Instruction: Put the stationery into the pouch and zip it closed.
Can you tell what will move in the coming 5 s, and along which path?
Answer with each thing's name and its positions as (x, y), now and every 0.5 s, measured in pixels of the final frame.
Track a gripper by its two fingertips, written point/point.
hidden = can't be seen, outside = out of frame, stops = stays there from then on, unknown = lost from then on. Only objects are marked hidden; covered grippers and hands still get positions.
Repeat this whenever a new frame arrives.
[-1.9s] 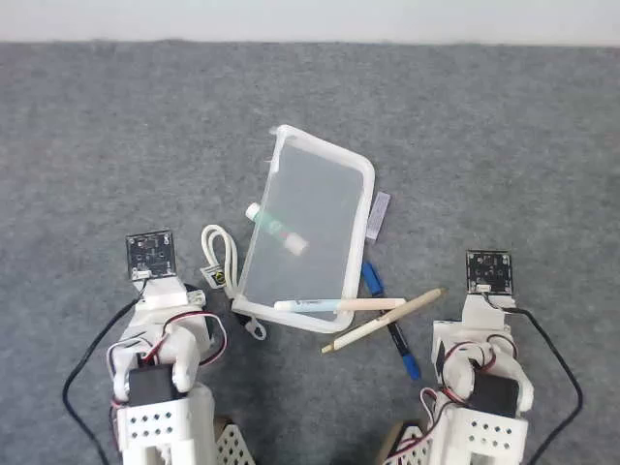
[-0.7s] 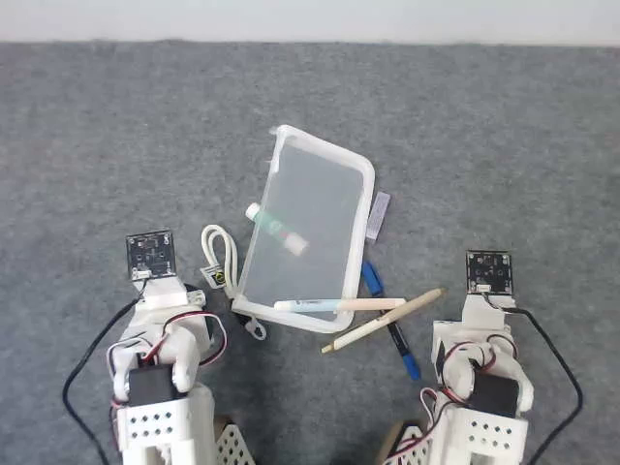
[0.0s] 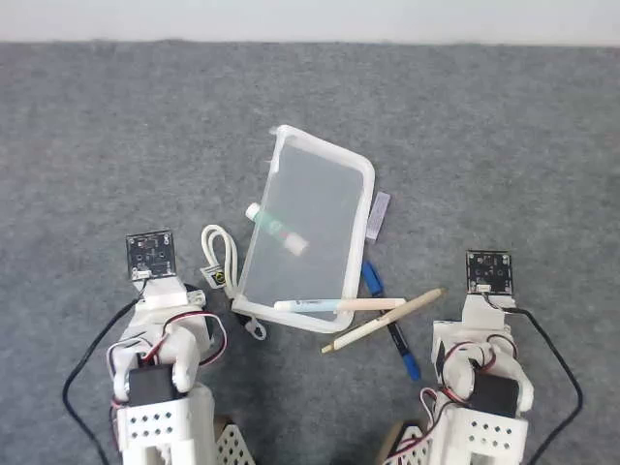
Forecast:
right gripper: (467, 320)/(475, 321) (467, 320)/(475, 321) (470, 315)/(477, 316) (473, 305)/(481, 306) (484, 278)/(492, 279) (491, 267)/(500, 269) (461, 266)/(478, 265) (422, 273)/(444, 269) (369, 290)/(393, 282) (315, 308)/(341, 295) (334, 298)/(351, 290)

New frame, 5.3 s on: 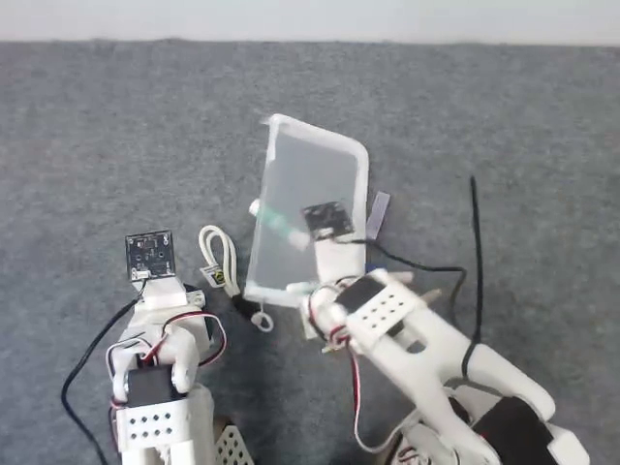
translucent white mesh zipper pouch: (309, 216) (308, 191) (314, 177) (313, 165) (313, 165) (313, 165) (315, 166) (316, 167) (325, 174) (333, 180) (335, 181)
pastel blue and peach pen: (350, 283) (363, 233) (374, 208) (378, 188) (378, 188) (378, 188) hidden hidden hidden hidden hidden
green and white glue stick: (280, 225) (286, 218) (291, 213) stops
right gripper: (345, 293)/(356, 287) (362, 254)/(373, 249) (376, 225)/(386, 221) (375, 209)/(391, 204) (348, 226)/(375, 215) (326, 236)/(361, 224) (343, 215)/(377, 208) (360, 194)/(392, 192) (375, 196)/(398, 193) (390, 198)/(405, 194) (412, 199)/(424, 197)

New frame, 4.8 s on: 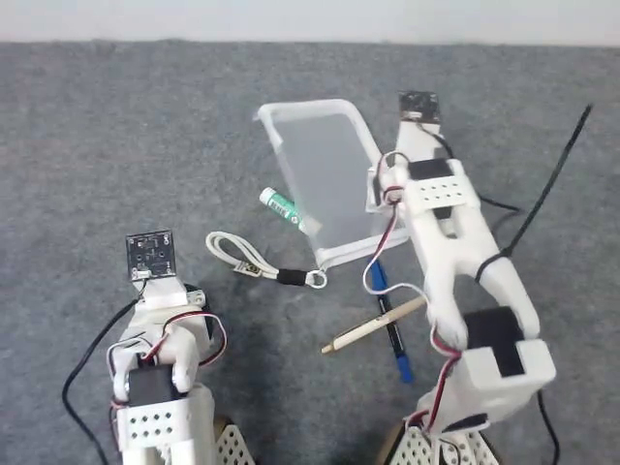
right gripper: (397, 200)/(410, 197) (433, 198)/(445, 198) (438, 200)/(459, 198) (409, 215)/(436, 210) (396, 228)/(426, 221) (373, 241)/(405, 232) (337, 255)/(369, 245) (301, 268)/(334, 257) (296, 269)/(328, 261) (298, 265)/(329, 264) (308, 265)/(332, 263)

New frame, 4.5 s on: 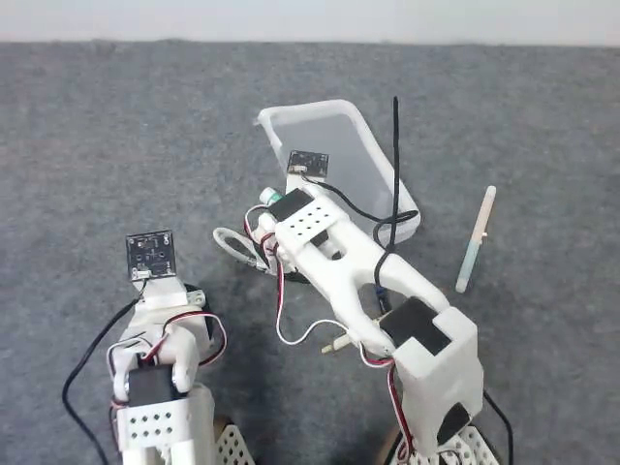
translucent white mesh zipper pouch: (336, 181) (337, 179) (338, 177) (340, 175) (347, 168) (343, 170) (343, 170) (342, 169) (341, 167) (339, 166) (335, 163)
right gripper: (298, 265)/(329, 264) (308, 265)/(332, 263) (318, 265)/(334, 262) (325, 262)/(337, 258) (339, 250)/(355, 244) (312, 271)/(341, 264) (312, 271)/(341, 272) (314, 271)/(338, 274) (317, 272)/(334, 272) (320, 272)/(329, 270) (325, 262)/(333, 257)

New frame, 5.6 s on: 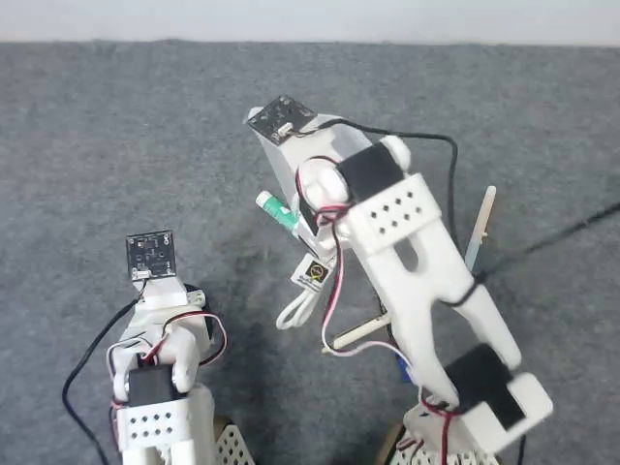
translucent white mesh zipper pouch: (326, 167) (322, 176) (319, 179) (317, 181) (318, 181) (315, 182) (311, 188) (306, 190) (297, 190) stops
left gripper: (172, 287)/(180, 285) (174, 286)/(182, 284) (161, 270)/(169, 268) (145, 249)/(153, 247) (135, 233)/(185, 220) (177, 228)/(242, 226) (205, 226)/(270, 231) (214, 224)/(264, 228) (220, 223)/(239, 225) (207, 225)/(219, 226) (189, 228)/(200, 228)
right gripper: (325, 246)/(333, 240) (317, 243)/(326, 237) (311, 243)/(320, 237) (305, 244)/(314, 237) (303, 246)/(312, 239) (301, 253)/(310, 246) (297, 261)/(305, 254) (295, 266)/(304, 260) (295, 271)/(303, 264) (306, 263)/(315, 256) (321, 251)/(329, 244)

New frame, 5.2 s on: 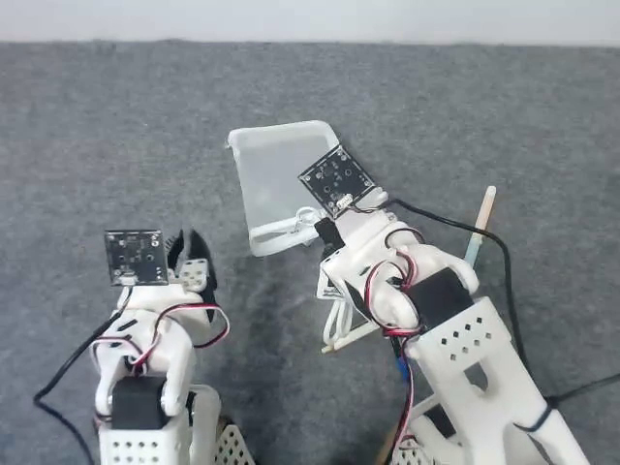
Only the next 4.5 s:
translucent white mesh zipper pouch: (294, 186) (294, 187) (294, 186) (294, 183) (292, 187) (292, 192) (276, 198) (246, 202) (220, 205) (179, 208)
left gripper: (182, 230)/(192, 229) (206, 236)/(250, 240) (218, 240)/(264, 247) (213, 235)/(262, 242) (206, 231)/(259, 236) (205, 226)/(255, 232) (201, 225)/(223, 229) (174, 224)/(182, 225) (147, 226)/(155, 226) (109, 234)/(118, 232)
right gripper: (326, 246)/(335, 239) (317, 252)/(326, 245) (309, 256)/(318, 249) (308, 255)/(316, 248) (298, 266)/(307, 259) (296, 269)/(305, 262) (302, 268)/(311, 262) (319, 253)/(327, 246) (330, 240)/(352, 227) (329, 232)/(363, 213)

